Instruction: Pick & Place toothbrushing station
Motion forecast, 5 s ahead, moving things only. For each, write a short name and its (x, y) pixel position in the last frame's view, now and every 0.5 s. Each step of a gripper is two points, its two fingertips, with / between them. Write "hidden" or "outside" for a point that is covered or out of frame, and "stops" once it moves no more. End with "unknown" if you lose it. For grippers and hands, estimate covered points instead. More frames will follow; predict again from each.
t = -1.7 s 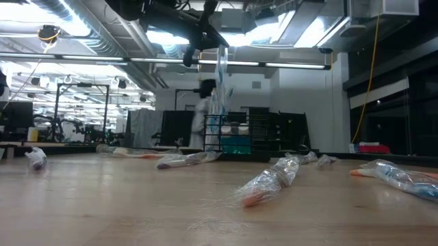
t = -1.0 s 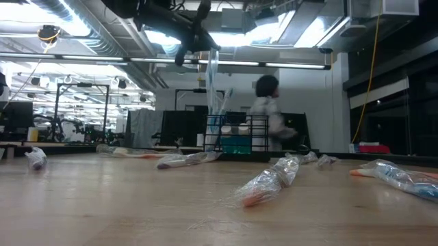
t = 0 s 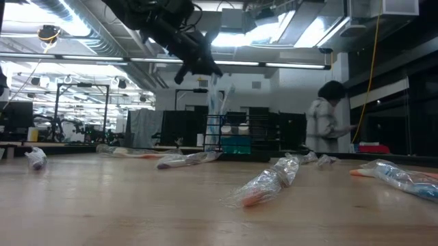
wrapped blue toothbrush: (214, 112) (214, 118) stops
wrapped orange toothbrush: (136, 153) (136, 153) (136, 153) (136, 153) (136, 153) (136, 153) (136, 153) (137, 153) (157, 144) (177, 111) (196, 72)
robot's left gripper: (222, 76)/(222, 76) (224, 87)/(225, 86) (217, 88)/(227, 78) (168, 79)/(177, 73) (115, 129)/(131, 123) (105, 139)/(119, 132) (106, 151)/(120, 145) (114, 158)/(122, 155) (142, 145)/(142, 145) (183, 65)/(184, 65) outside

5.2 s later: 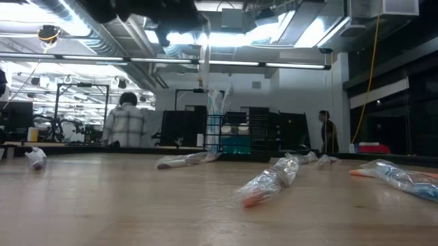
wrapped orange toothbrush: (204, 56) (207, 76) (209, 91) (209, 99) (209, 107) stops
wrapped purple toothbrush: (36, 159) (36, 159) (36, 159) (36, 159) (36, 159) (36, 159) (36, 159) (36, 159) (36, 159) (71, 151) (105, 144)
robot's left gripper: (207, 22)/(207, 22) (208, 45)/(208, 45) (208, 54)/(208, 54) (208, 44)/(208, 44) (207, 79)/(207, 79) (207, 81)/(215, 75) (181, 39)/(193, 30) (111, 95)/(126, 90) (42, 116)/(67, 117) (22, 138)/(50, 142) (53, 164)/(64, 164)

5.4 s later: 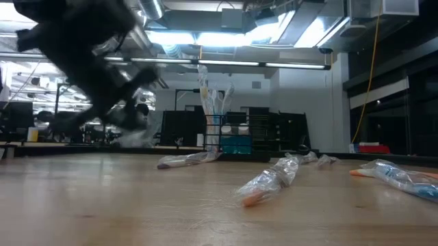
robot's left gripper: (146, 137)/(147, 136) (222, 29)/(222, 29) outside outside outside outside outside outside outside outside outside

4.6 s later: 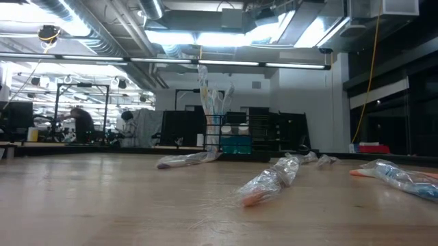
wrapped purple toothbrush: hidden hidden hidden hidden (257, 80) (262, 77) (263, 64) (268, 65) (262, 69) (266, 75) (264, 86)
robot's right gripper: outside outside outside outside outside outside outside outside outside outside (255, 13)/(255, 13)

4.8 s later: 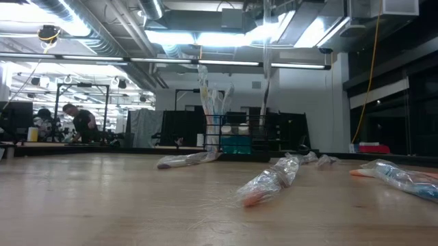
wrapped purple toothbrush: (266, 80) (262, 96) (261, 103) (261, 104) (259, 108) (257, 114) (255, 120) stops
robot's right gripper: outside (252, 15)/(252, 15) (253, 28)/(253, 28) (253, 21)/(253, 21) (252, 11)/(252, 11) (250, 20)/(250, 20) outside outside outside outside outside/(327, 14)

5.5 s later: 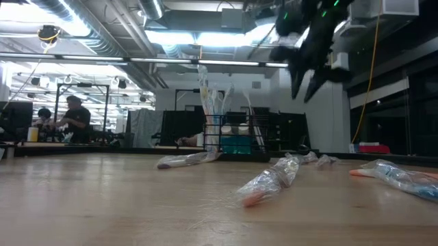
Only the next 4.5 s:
wrapped pale toothbrush: (303, 158) (303, 158) (303, 158) (308, 159) (306, 147) (276, 93) (265, 86) (264, 108) (263, 118) (263, 119)
toothbrush in clear wrapper: (327, 161) (327, 161) (327, 161) (327, 161) (350, 161) stops
robot's right gripper: (294, 95)/(305, 99) (300, 129)/(315, 130) (308, 144)/(322, 144) (308, 161)/(322, 161) (301, 152)/(302, 152) (280, 64)/(281, 64) (265, 55)/(267, 55) (268, 83)/(269, 83) (261, 76)/(277, 81) (328, 83)/(342, 87)

